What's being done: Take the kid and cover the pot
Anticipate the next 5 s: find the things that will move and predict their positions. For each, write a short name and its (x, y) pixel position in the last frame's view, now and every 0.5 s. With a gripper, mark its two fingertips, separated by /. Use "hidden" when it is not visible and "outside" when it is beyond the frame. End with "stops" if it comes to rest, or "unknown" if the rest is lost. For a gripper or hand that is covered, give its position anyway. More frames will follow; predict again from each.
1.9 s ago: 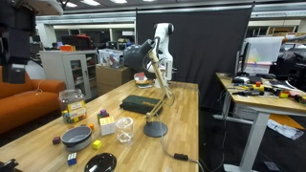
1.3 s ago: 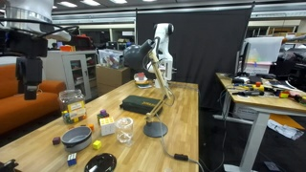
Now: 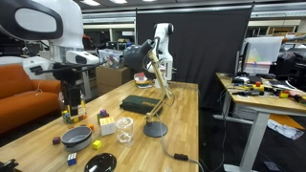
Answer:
gripper: (74, 114)/(68, 105) (75, 115)/(69, 105) (72, 124)/(65, 114) (79, 141)/(73, 130) (86, 145)/(79, 133) (87, 145)/(80, 133) (91, 153)/(84, 140) (99, 164)/(92, 150) (100, 170)/(94, 156) (99, 167)/(96, 160) (100, 164)/(97, 159)

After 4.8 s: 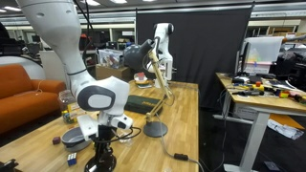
black glossy pot lid: (101, 164) (100, 152) (86, 142) (70, 133) (67, 131) (68, 131) (77, 130) (78, 132) (77, 134) stops
gripper: (99, 166)/(96, 161) (100, 153)/(96, 149) (83, 133)/(78, 131) (71, 129)/(65, 128) (69, 127)/(62, 127) (69, 128)/(62, 128) (79, 126)/(73, 126) (80, 129)/(74, 128) (77, 130)/(71, 130) (78, 131)/(72, 131) (80, 131)/(70, 130)

